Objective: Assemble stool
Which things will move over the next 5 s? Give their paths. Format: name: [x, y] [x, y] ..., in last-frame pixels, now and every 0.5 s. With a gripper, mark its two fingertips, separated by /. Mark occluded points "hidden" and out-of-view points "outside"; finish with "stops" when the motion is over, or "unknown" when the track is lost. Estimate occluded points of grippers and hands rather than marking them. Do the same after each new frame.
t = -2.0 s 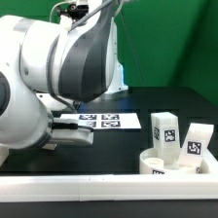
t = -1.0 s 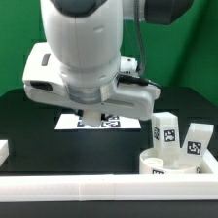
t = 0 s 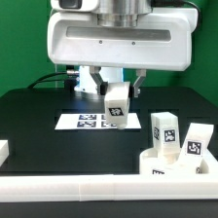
white stool leg: [117, 105] [134, 116] [145, 123] [149, 127] [158, 130] [159, 131] [159, 134] [160, 137] [161, 141] stops
gripper: [110, 95]/[131, 96] [130, 100]/[153, 100] [136, 106]/[159, 107] [134, 108]/[156, 109] [155, 113]/[175, 114] [153, 113]/[173, 115] [153, 116]/[172, 117] [154, 124]/[173, 126] [149, 125]/[182, 127] [146, 113]/[185, 116] [142, 106]/[181, 109]

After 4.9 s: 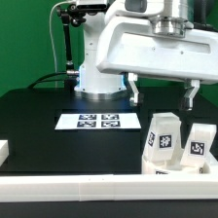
gripper: [142, 105]/[181, 109] [139, 106]/[178, 108] [139, 106]/[180, 107] [146, 110]/[188, 103] [142, 111]/[183, 103] [147, 114]/[174, 103] [151, 116]/[159, 105] [155, 120]/[147, 108] [163, 127]/[148, 115] [161, 132]/[153, 123] [158, 131]/[153, 124]

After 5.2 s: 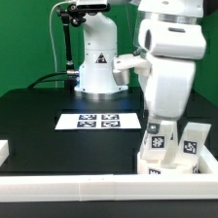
white stool leg: [157, 142] [152, 142] [148, 143] [146, 143] [147, 144] [146, 144] [148, 145] [154, 144] stops
white stool leg: [165, 138] [161, 138] [160, 138] [159, 138] [160, 138] [161, 138] [163, 138] [166, 138] stops
white stool leg: [192, 146] [188, 146] [186, 147] [185, 147] [188, 147] [188, 147] [192, 147] [197, 145] stops
round white stool seat: [168, 165] [164, 165] [162, 166] [161, 166] [164, 166] [164, 166] [167, 166] [171, 165] stops
gripper: [151, 130]/[149, 122] [142, 129]/[150, 122] [136, 129]/[150, 124] [133, 127]/[153, 125] [137, 126]/[159, 127] [140, 125]/[160, 129] [145, 126]/[161, 131] [158, 126]/[165, 133] [165, 126]/[163, 133] [167, 119]/[163, 132] [166, 114]/[169, 125]

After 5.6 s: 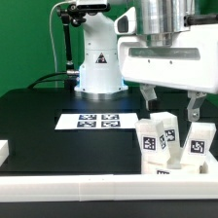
white stool leg: [153, 143] [153, 143] [153, 143] [153, 143] [152, 143] [152, 143] [151, 144] [152, 144] [152, 145] [152, 146] [156, 146]
white stool leg: [198, 145] [198, 145] [198, 145] [198, 145] [198, 145] [197, 146] [196, 146] stops
gripper: [158, 111]/[187, 119] [149, 114]/[192, 115] [147, 118]/[189, 113] [146, 123]/[176, 115] [143, 129]/[161, 118] [144, 136]/[161, 124] [147, 134]/[157, 128] [142, 135]/[160, 130] [141, 134]/[162, 132] [142, 133]/[163, 133] [152, 132]/[168, 136]

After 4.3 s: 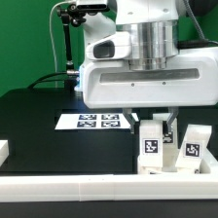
white stool leg: [151, 146] [154, 146] [157, 147] [160, 147] [163, 148] [166, 148] stops
white stool leg: [165, 139] [168, 139] [168, 139] [168, 139] [168, 139] [163, 137] stops
white stool leg: [194, 148] [196, 148] [197, 148] [198, 148] [199, 147] [199, 144] stops
round white stool seat: [169, 167] [171, 167] stops
gripper: [141, 133]/[162, 133] [147, 132]/[165, 135] [156, 131]/[168, 136] [159, 131]/[166, 137] [167, 133]/[164, 139] [175, 133]/[165, 140] [176, 120]/[166, 130] [164, 118]/[176, 128] [154, 119]/[185, 124] [152, 122]/[194, 121] [148, 127]/[191, 122]

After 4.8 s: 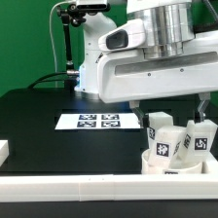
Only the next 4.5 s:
white stool leg: [166, 149] [166, 149] [166, 149] [166, 149] [166, 149] [163, 150] [160, 151] [155, 151] [153, 151] [153, 150]
white stool leg: [161, 137] [161, 137] [161, 137] [161, 137] [161, 137] [161, 137] [162, 137] [160, 136] [167, 138] [167, 139]
gripper: [150, 127]/[194, 122] [149, 130]/[189, 122] [151, 132]/[181, 123] [148, 140]/[175, 129] [153, 137]/[168, 132] [149, 137]/[169, 134] [149, 136]/[171, 136] [150, 135]/[169, 137] [153, 133]/[166, 138] [143, 128]/[166, 135]

